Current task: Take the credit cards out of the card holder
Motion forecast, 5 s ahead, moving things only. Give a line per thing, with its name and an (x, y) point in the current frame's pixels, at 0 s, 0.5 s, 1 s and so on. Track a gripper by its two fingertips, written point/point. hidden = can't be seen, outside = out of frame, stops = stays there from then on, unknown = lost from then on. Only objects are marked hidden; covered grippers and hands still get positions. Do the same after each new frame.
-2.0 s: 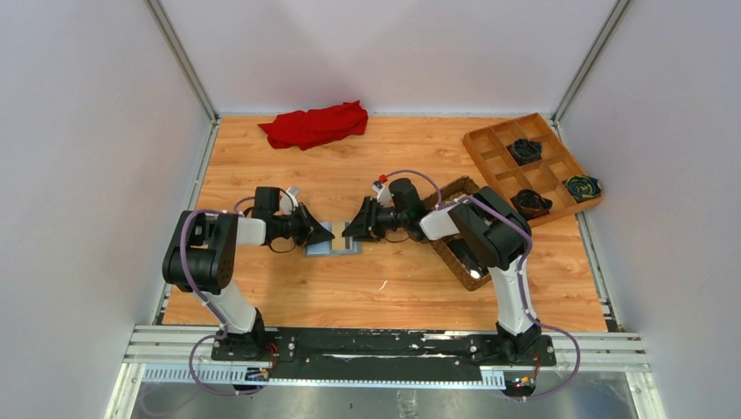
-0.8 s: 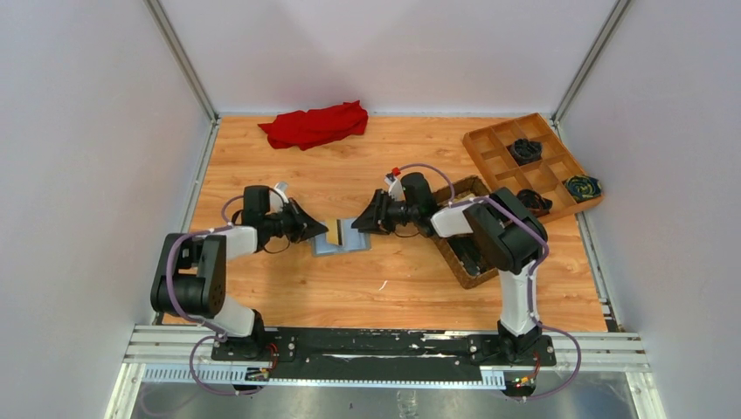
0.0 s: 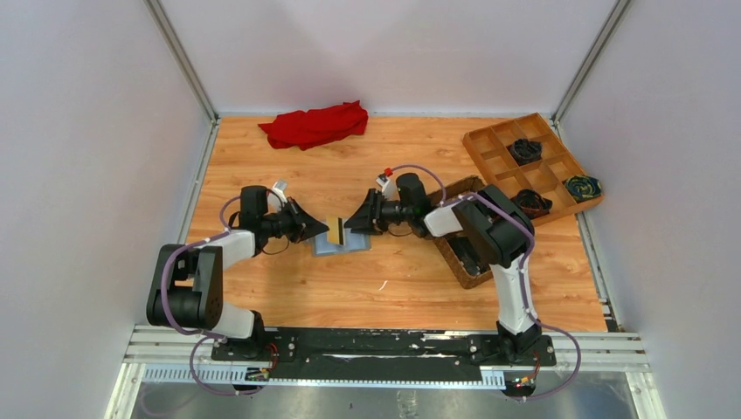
gold card with black stripe: (335, 231) (336, 228) (336, 223) (336, 222) (373, 219) (411, 216) (450, 213) stops
robot's left gripper: (328, 228)/(328, 228) (329, 225)/(329, 225) (328, 221)/(328, 221) (328, 221)/(328, 221) (325, 223)/(330, 216) (325, 220)/(330, 212) (326, 220)/(330, 213) (326, 221)/(330, 214) (326, 222)/(330, 214) (326, 222)/(331, 215) (332, 232)/(337, 226)
robot's right gripper: (344, 226)/(350, 230) (338, 221)/(342, 226) (341, 225)/(344, 231) (338, 227)/(340, 229) (344, 227)/(344, 227) (431, 199)/(431, 199) (456, 204)/(456, 204) (462, 217)/(462, 217) (458, 214)/(463, 217) (452, 206)/(457, 210) (412, 190)/(419, 194)

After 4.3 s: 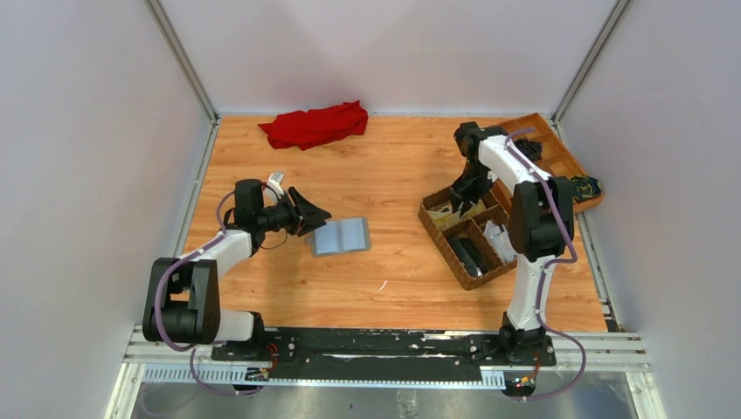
robot's left gripper: (326, 222)/(331, 215) (330, 224)/(335, 217) (329, 236)/(334, 229) (318, 237)/(323, 229) (318, 241)/(324, 233) (324, 243)/(329, 235) (324, 226)/(329, 219) (309, 235)/(316, 227) (311, 236)/(318, 228) (309, 235)/(317, 227) (309, 218)/(316, 211)
robot's right gripper: (455, 210)/(461, 214) (439, 188)/(444, 191) (362, 224)/(370, 225) (350, 237)/(359, 237) (350, 237)/(359, 238) (354, 228)/(364, 228) (350, 227)/(360, 227) (347, 228)/(357, 229) (340, 230)/(349, 231) (318, 232)/(325, 232) (337, 228)/(345, 229)

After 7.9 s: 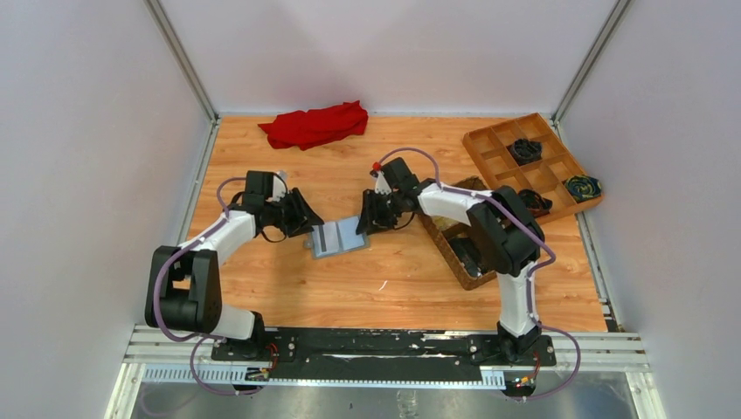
robot's right gripper: (356, 231)/(365, 232) (342, 225)/(348, 225) (335, 235)/(341, 236) (333, 234)/(337, 235) (332, 234)/(334, 235) (333, 235)/(333, 235) (338, 236)/(338, 236) stops

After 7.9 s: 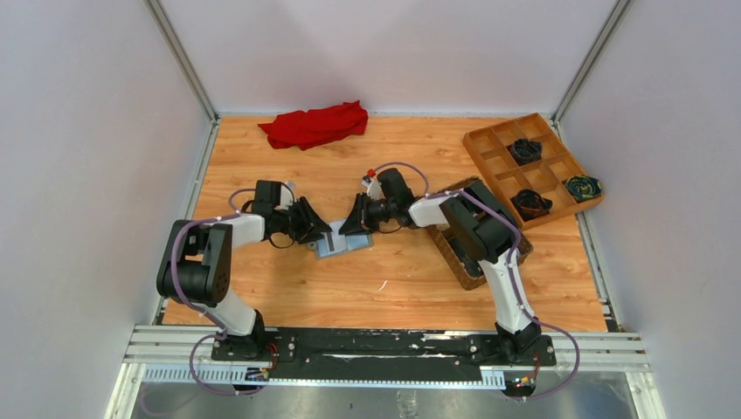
silver card with black stripe: (335, 240) (336, 240) (338, 240) (339, 240) (339, 240) (339, 240) (339, 240) (340, 239) (344, 238) stops
robot's right gripper: (338, 232)/(341, 233) (342, 233)/(342, 233) (347, 233)/(347, 233) (349, 231)/(350, 233) (349, 232)/(350, 233) (345, 232)/(347, 233) (346, 234)/(346, 234) (349, 233)/(349, 233) (352, 234)/(352, 234) stops

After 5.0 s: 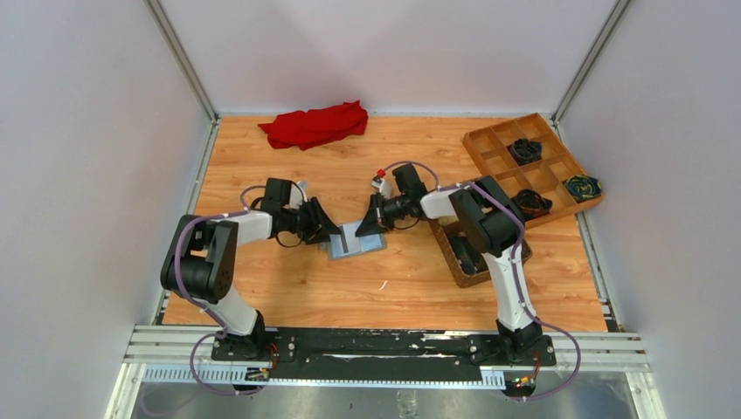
robot's right gripper: (356, 234)/(356, 234) (354, 234)/(354, 234) (353, 234)/(353, 234) (353, 234)/(353, 234) (350, 230)/(350, 230) (354, 231)/(354, 231) (359, 234)/(359, 234) (361, 234)/(361, 234) (363, 233)/(363, 233) (367, 233)/(367, 233) (371, 233)/(371, 233)

